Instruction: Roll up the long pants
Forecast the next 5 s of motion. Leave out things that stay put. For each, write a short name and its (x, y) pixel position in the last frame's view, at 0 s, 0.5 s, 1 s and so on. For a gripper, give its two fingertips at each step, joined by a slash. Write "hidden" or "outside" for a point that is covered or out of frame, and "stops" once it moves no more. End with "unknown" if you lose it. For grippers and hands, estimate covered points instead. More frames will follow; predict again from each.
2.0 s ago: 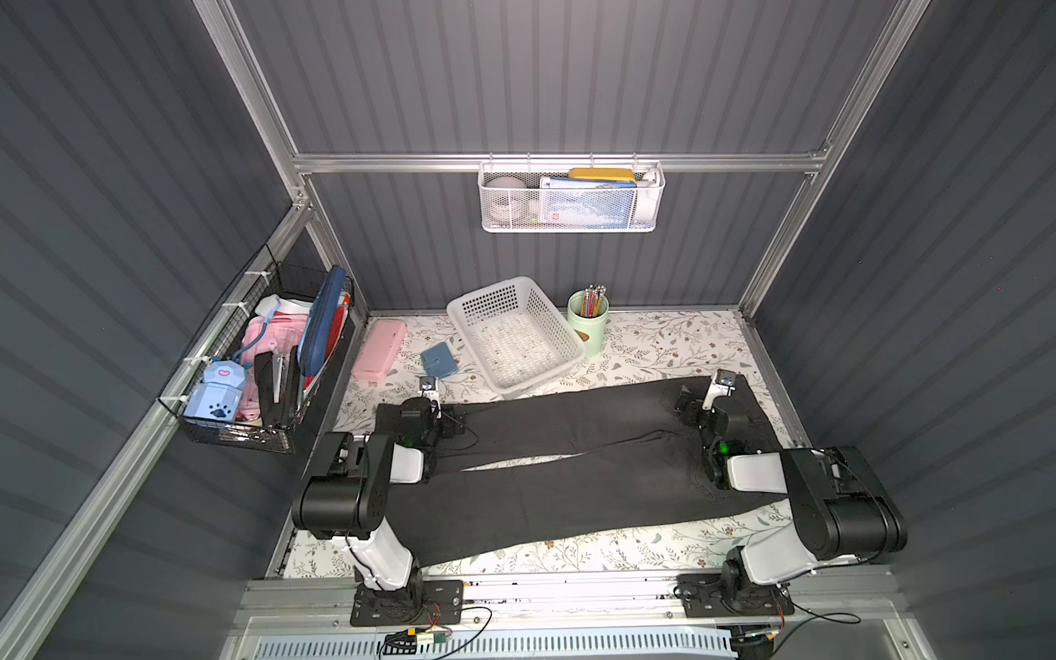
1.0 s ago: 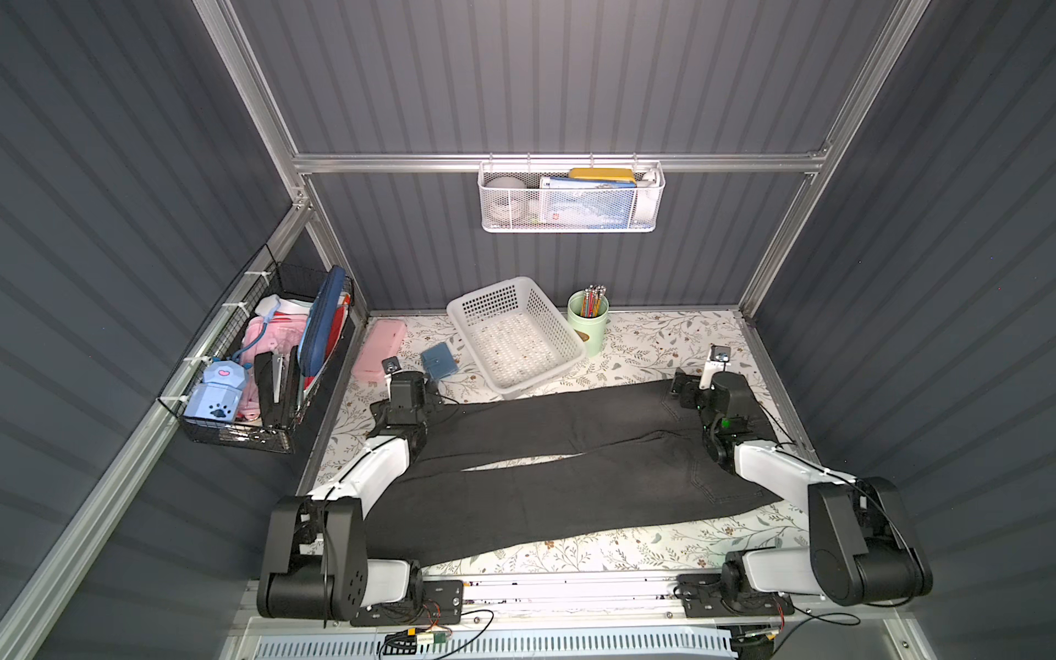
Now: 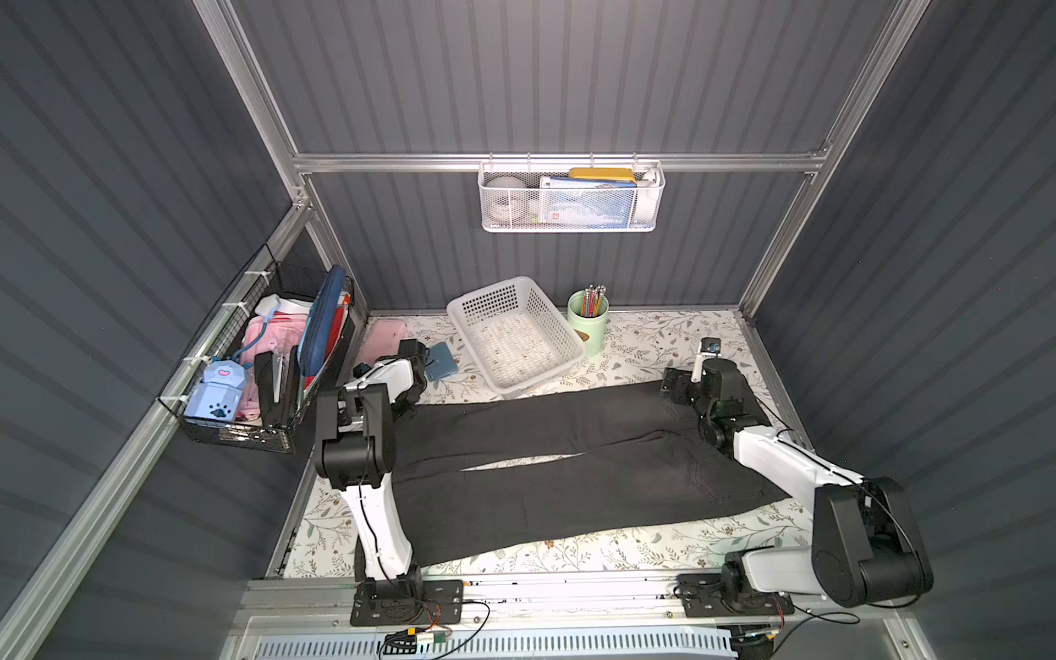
dark grey long pants: (571, 465) (571, 465) (571, 465) (571, 465) (571, 465) (576, 449) (582, 454) (587, 464) (591, 474) (591, 485) (591, 497)
robot's left gripper: (369, 426)/(392, 407) (380, 414)/(381, 413) (383, 412)/(384, 412) (386, 410)/(387, 410) (388, 409)/(388, 409) (385, 387)/(385, 387) (387, 418)/(387, 418) (377, 429)/(377, 429) (387, 483)/(387, 483) (379, 506)/(379, 506) (381, 524)/(387, 520)
robot's right gripper: (667, 370)/(706, 373) (702, 343)/(740, 356) (717, 356)/(748, 374) (716, 371)/(743, 386) (727, 373)/(727, 373) (743, 339)/(743, 339) (750, 363)/(750, 363) (791, 365)/(792, 365) (817, 414)/(818, 415) (842, 458)/(842, 459) (857, 480)/(865, 496)

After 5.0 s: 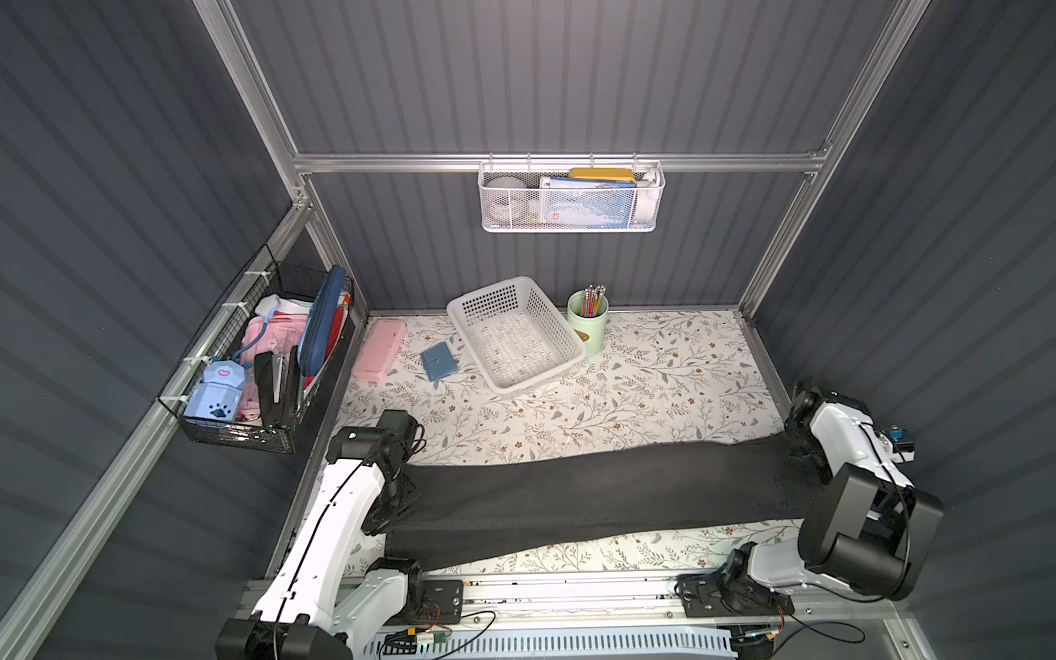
dark grey long pants: (591, 497) (591, 497) (591, 497) (585, 492) (578, 481) (562, 447) (553, 426) (553, 426) (555, 426) stops
robot's left gripper: (381, 524)/(387, 520) (400, 466)/(409, 460) (449, 481)/(453, 478) (441, 503)/(446, 500) (441, 502)/(445, 499) (429, 481)/(433, 478) (439, 437)/(454, 431) (499, 432)/(511, 431) (581, 410)/(589, 413) (584, 449)/(591, 453) (578, 475)/(585, 480)
robot's right gripper: (857, 481)/(865, 496) (813, 428)/(825, 440) (764, 459)/(776, 470) (771, 475)/(780, 484) (752, 437)/(764, 449) (720, 378)/(733, 389) (664, 356)/(678, 361) (634, 411)/(639, 412) (654, 424)/(661, 427) (667, 421)/(674, 425) (680, 402)/(697, 411)

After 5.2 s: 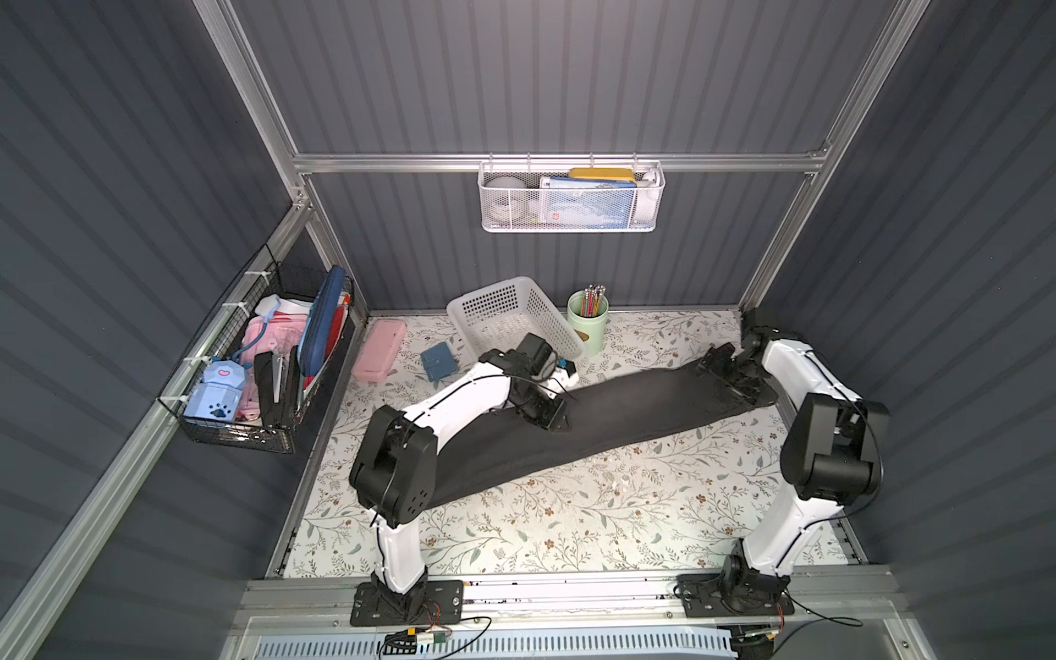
dark grey long pants: (564, 422) (564, 422) (564, 422) (554, 428) (583, 421) (599, 418) (571, 425) (545, 433) (530, 438) (513, 450) (510, 462)
robot's left gripper: (559, 424)/(570, 429) (544, 404)/(557, 410) (524, 400)/(537, 405) (470, 422)/(484, 422) (487, 452)/(499, 453) (501, 445)/(518, 448) (446, 409)/(468, 403) (438, 400)/(458, 391) (426, 405)/(446, 393) (414, 408)/(434, 394) (401, 403)/(419, 391)
robot's right gripper: (700, 375)/(733, 396) (744, 385)/(773, 412) (744, 386)/(760, 403) (752, 382)/(755, 386) (781, 334)/(785, 338) (757, 309)/(761, 312) (613, 328)/(617, 327) (545, 366)/(549, 364) (493, 387)/(497, 384) (457, 434)/(461, 430) (446, 460)/(465, 430)

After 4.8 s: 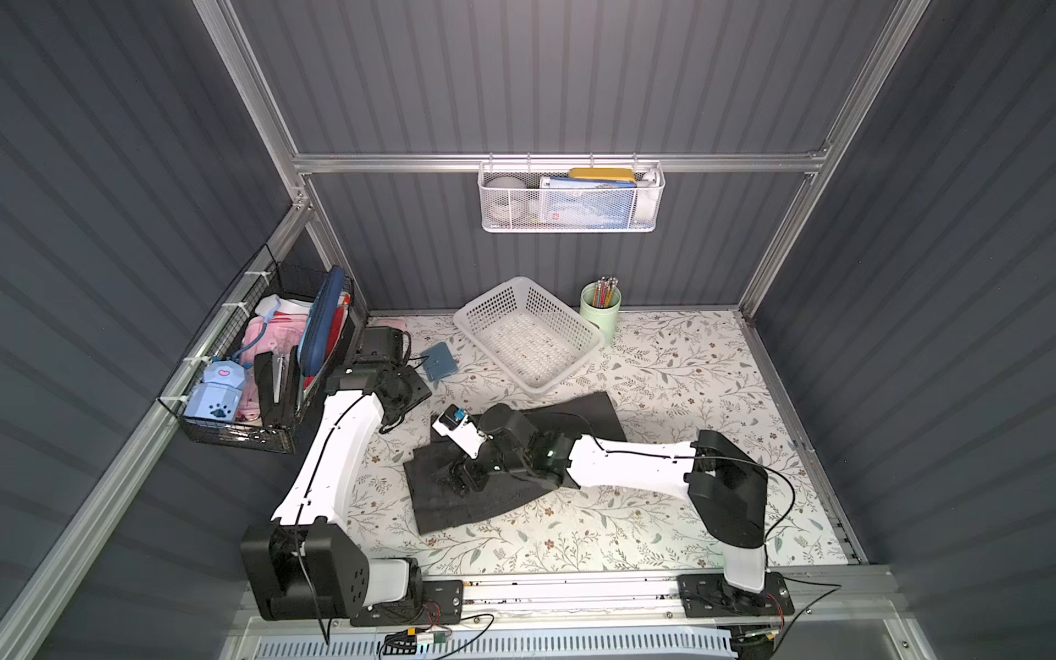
dark grey long pants: (510, 460) (510, 463) (510, 463) (510, 464) (509, 463) (503, 449) (497, 436) (498, 433) (499, 430) (505, 430) (515, 432)
robot's left gripper: (398, 406)/(418, 392) (437, 422)/(455, 413) (396, 467)/(425, 448) (407, 480)/(427, 463) (419, 468)/(420, 468) (407, 410)/(408, 409) (415, 409)/(416, 409) (422, 392)/(423, 391) (423, 384)/(424, 384) (443, 373)/(443, 373) (429, 363)/(460, 344)
robot's right gripper: (433, 478)/(449, 447) (552, 381)/(572, 375) (559, 407)/(584, 402) (563, 410)/(587, 406) (575, 421)/(598, 419) (581, 422)/(604, 421) (586, 426)/(610, 425) (589, 440)/(612, 438) (579, 461)/(584, 460) (591, 487)/(595, 486) (590, 498)/(604, 493)

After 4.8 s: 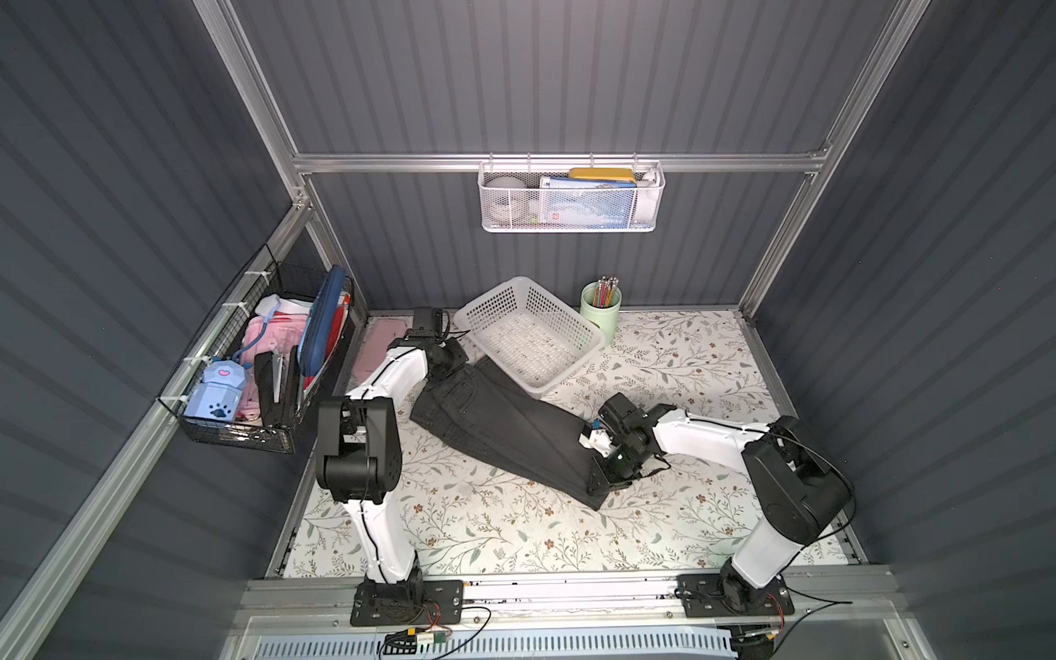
dark grey long pants: (512, 431) (519, 434) (526, 441) (508, 462) (508, 462) (508, 462) (508, 462) (508, 463) (508, 468) (508, 472) (509, 478)
robot's left gripper: (453, 366)/(461, 361) (425, 351)/(453, 337) (461, 419)/(465, 417) (424, 424)/(435, 417) (416, 447)/(434, 425) (411, 436)/(433, 412) (422, 433)/(437, 418) (433, 429)/(433, 429) (427, 437)/(427, 437) stops
robot's right gripper: (589, 494)/(596, 492) (578, 445)/(592, 437) (585, 453)/(599, 447) (553, 482)/(569, 473) (504, 380)/(525, 369) (485, 388)/(506, 375) (473, 401)/(495, 389) (463, 400)/(482, 391) (455, 393)/(478, 380) (458, 412)/(464, 408) (461, 404)/(464, 402)

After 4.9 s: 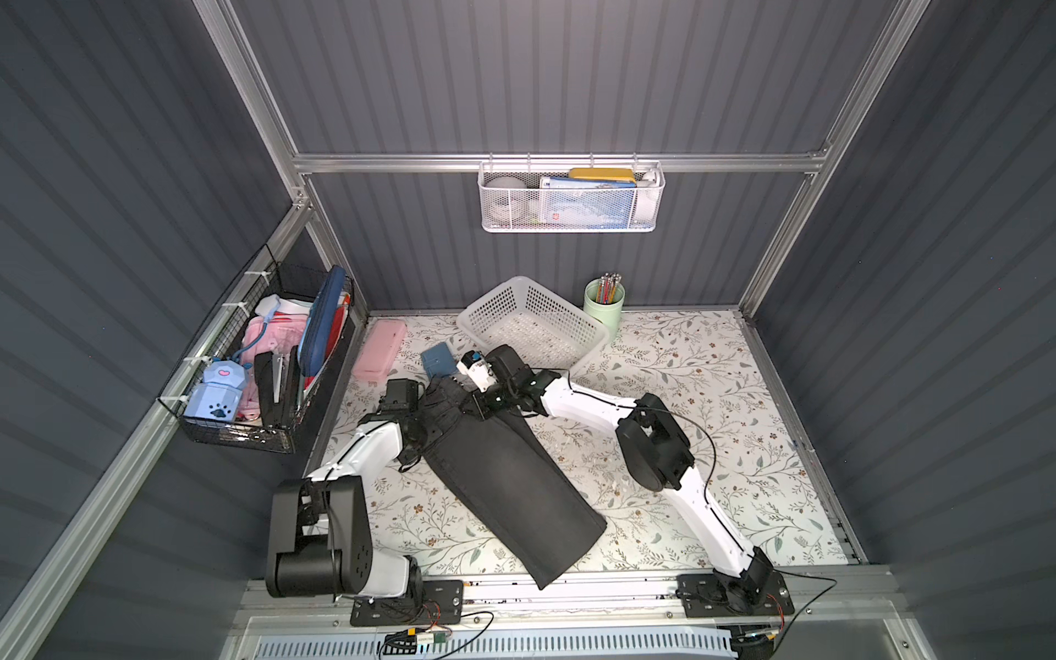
dark grey long pants: (508, 479) (515, 473) (521, 467) (525, 464) (525, 464) (525, 464) (524, 464) (523, 464) (522, 462) (518, 456) (514, 449)
robot's left gripper: (425, 442)/(425, 442) (431, 427)/(431, 427) (417, 435)/(426, 426) (418, 432)/(427, 424) (490, 408)/(494, 406) (501, 427)/(507, 425) (481, 391)/(501, 385) (467, 388)/(491, 382) (466, 390)/(489, 383) (469, 406)/(487, 403) (493, 435)/(495, 436)
robot's right gripper: (461, 407)/(464, 405) (478, 397)/(481, 396) (507, 379)/(522, 372) (510, 377)/(531, 365) (531, 422)/(544, 414) (544, 431)/(563, 417) (573, 493)/(579, 465) (574, 551)/(568, 514) (580, 554)/(573, 524) (558, 522)/(558, 517) (550, 515)/(550, 513)

